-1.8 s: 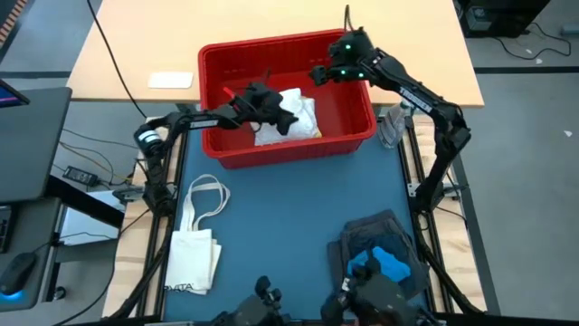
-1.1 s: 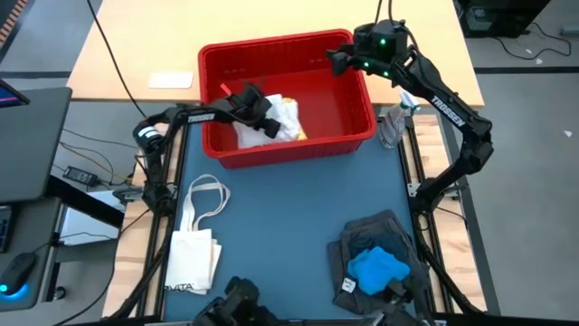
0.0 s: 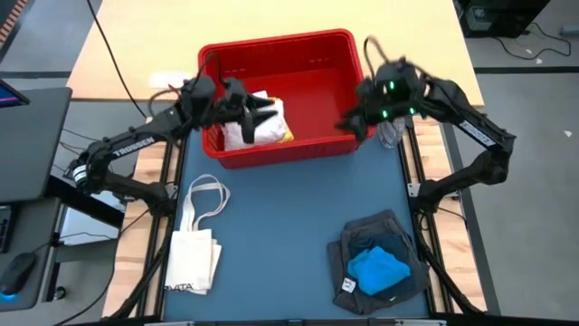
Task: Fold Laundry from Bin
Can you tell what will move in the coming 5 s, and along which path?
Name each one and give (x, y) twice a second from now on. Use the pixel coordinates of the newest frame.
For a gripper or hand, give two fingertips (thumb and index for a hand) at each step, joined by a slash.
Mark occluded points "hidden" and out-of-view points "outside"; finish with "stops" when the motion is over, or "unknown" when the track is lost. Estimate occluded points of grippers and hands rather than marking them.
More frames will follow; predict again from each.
folded dark grey garment: (378, 263) (378, 263) (360, 252) (342, 241) (330, 233) (322, 227) (321, 226) (320, 226) (314, 226) (311, 227) (307, 195)
folded navy garment: (381, 266) (381, 266) (361, 255) (342, 244) (330, 236) (323, 230) (322, 229) (321, 229) (317, 229) (314, 230) (308, 199)
bright blue cloth: (377, 270) (377, 270) (357, 259) (337, 247) (324, 238) (316, 231) (316, 231) (315, 231) (311, 230) (308, 230) (301, 199)
robot's left gripper: (272, 99)/(275, 108) (295, 166)/(299, 176) (294, 218)/(300, 226) (276, 222)/(284, 228) (262, 211)/(270, 216) (277, 205)/(288, 209) (284, 215)/(298, 219) (293, 217)/(304, 220) (300, 217)/(302, 218) (302, 216)/(303, 216) (305, 200)/(306, 200)
robot's right gripper: (333, 121)/(340, 112) (357, 210)/(359, 198) (386, 265)/(386, 253) (355, 267)/(357, 258) (315, 229)/(319, 223) (339, 216)/(345, 210) (354, 226)/(368, 219) (344, 221)/(356, 224) (339, 223)/(345, 223) (330, 225)/(331, 225) (333, 215)/(333, 216)

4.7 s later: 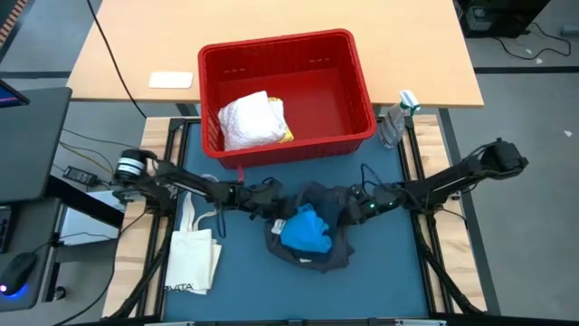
red plastic bin: (286, 98) (286, 98) (286, 98) (288, 98) (290, 98) (292, 98) (292, 98) (292, 93) (293, 69) (295, 53) (297, 53)
folded white cloth: (252, 121) (252, 121) (252, 121) (253, 123) (255, 125) (257, 126) (257, 126) (257, 119) (259, 86) (261, 56) (263, 53)
folded dark grey garment: (310, 227) (305, 174) (300, 121) (303, 101) (309, 105) (309, 110) (309, 110) (310, 105) (312, 81) (307, 62) (308, 61)
folded navy garment: (312, 231) (305, 178) (298, 125) (300, 105) (308, 109) (314, 113) (314, 113) (314, 108) (313, 82) (307, 63) (308, 62)
bright blue cloth: (306, 230) (297, 179) (289, 127) (294, 109) (305, 113) (314, 118) (314, 118) (313, 112) (311, 85) (306, 66) (307, 64)
hand on the left: outside outside outside outside (276, 313)/(257, 299) (264, 310)/(246, 292) outside outside outside outside outside
robot's left gripper: (301, 212)/(302, 212) (306, 185)/(307, 185) (291, 109)/(293, 109) (291, 86)/(293, 86) (294, 104)/(297, 103) (285, 89)/(288, 88) (297, 104)/(296, 110) (304, 177)/(304, 179) (298, 125)/(298, 125) (284, 92)/(284, 92) (299, 102)/(299, 102)
robot's right gripper: (331, 225)/(332, 225) (332, 202)/(332, 203) (328, 134)/(327, 136) (319, 87)/(321, 89) (328, 94)/(332, 95) (337, 69)/(348, 69) (333, 87)/(341, 81) (346, 112)/(354, 104) (345, 122)/(353, 115) (346, 113)/(356, 108) (337, 146)/(342, 142)

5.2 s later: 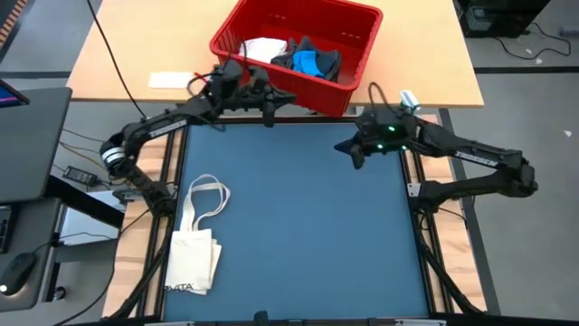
folded dark grey garment: (308, 61) (310, 56) (311, 52) stops
folded navy garment: (308, 62) (310, 57) (312, 53) stops
bright blue cloth: (307, 64) (309, 59) (312, 55) stops
robot's left gripper: (296, 97)/(296, 97) (308, 145)/(308, 145) (307, 159)/(307, 159) (302, 171)/(302, 171) (282, 214)/(282, 214) (277, 197)/(277, 197) (251, 171)/(251, 171) (231, 182)/(231, 182) stops
robot's right gripper: (335, 148)/(335, 148) (341, 130)/(341, 130) (351, 79)/(351, 78) (332, 125)/(332, 125) (348, 183)/(348, 183) (345, 204)/(345, 204) (348, 187)/(348, 187) (362, 182)/(362, 182) (361, 189)/(361, 189) (366, 194)/(366, 194) (369, 198)/(367, 195)

